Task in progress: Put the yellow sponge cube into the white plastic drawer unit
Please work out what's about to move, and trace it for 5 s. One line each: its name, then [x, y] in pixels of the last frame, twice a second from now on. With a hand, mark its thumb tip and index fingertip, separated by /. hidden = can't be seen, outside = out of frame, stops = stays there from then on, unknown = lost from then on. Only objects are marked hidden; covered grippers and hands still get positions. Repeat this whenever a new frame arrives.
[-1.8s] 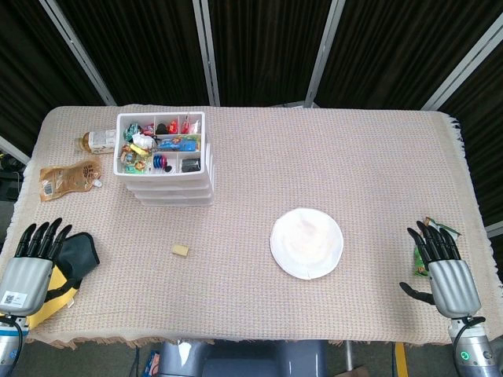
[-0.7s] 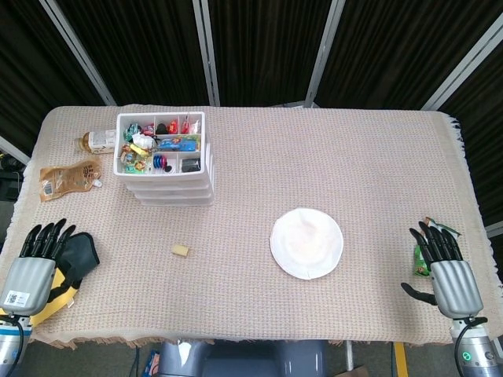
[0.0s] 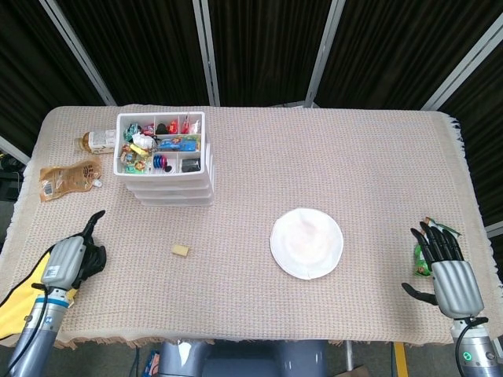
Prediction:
left robot hand: [101, 253]/[105, 211] [131, 241]/[134, 209] [155, 231]/[156, 207] [168, 227]/[168, 206] [177, 224]/[177, 205] [182, 220]/[184, 204] [183, 218]/[189, 205] [179, 219]/[183, 204] [178, 217]/[182, 203] [180, 216]/[187, 204] [182, 217]/[191, 206]

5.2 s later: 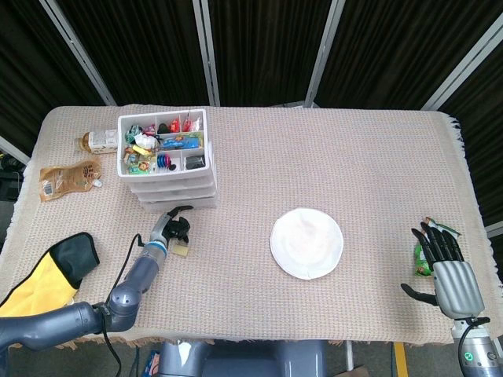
yellow sponge cube: [180, 250] [177, 258] [172, 266] stops
translucent plastic drawer: [178, 183] [179, 192] [179, 192] [179, 192] [179, 192] [179, 194] [180, 204] [181, 210] stops
left robot hand: [183, 218]/[193, 207] [182, 232]/[194, 221] [178, 241]/[191, 229] [175, 235]/[189, 214] [164, 232]/[173, 211] [155, 229]/[162, 212] [154, 235]/[162, 228] [157, 246]/[164, 233] [164, 262]/[168, 229] [156, 273]/[164, 248] [162, 274]/[171, 249]

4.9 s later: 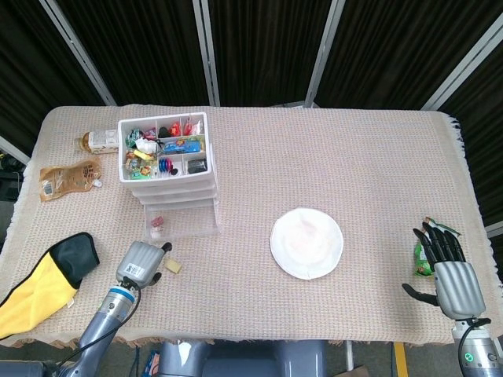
yellow sponge cube: [173, 265] [173, 265] [177, 264] [177, 250] [175, 228] [175, 227] hidden [175, 227] [175, 226] [173, 219] [172, 212]
translucent plastic drawer: [181, 210] [181, 210] [181, 210] [181, 210] [181, 210] [181, 210] [181, 210] [181, 210] [181, 209] [180, 204] [179, 198]
left robot hand: [160, 274]/[170, 248] [167, 276]/[175, 253] [173, 271]/[179, 254] [174, 255]/[179, 242] [169, 232]/[175, 215] [169, 233]/[177, 212] [180, 248]/[188, 240] [184, 270]/[192, 256] [182, 266]/[188, 252] [178, 256]/[183, 242] [175, 246]/[179, 232]

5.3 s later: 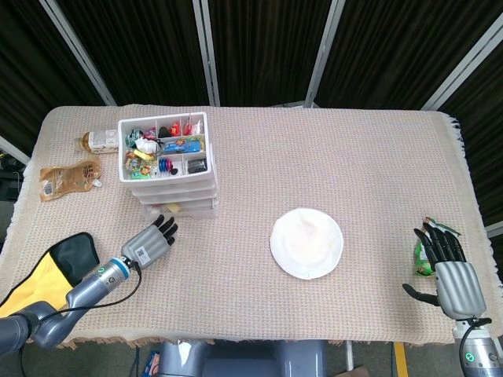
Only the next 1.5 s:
translucent plastic drawer: [179, 193] [179, 186] [178, 181] [178, 181]
left robot hand: [174, 240]/[178, 225] [171, 230]/[173, 216] [169, 227]/[171, 212] [170, 228]/[172, 212]

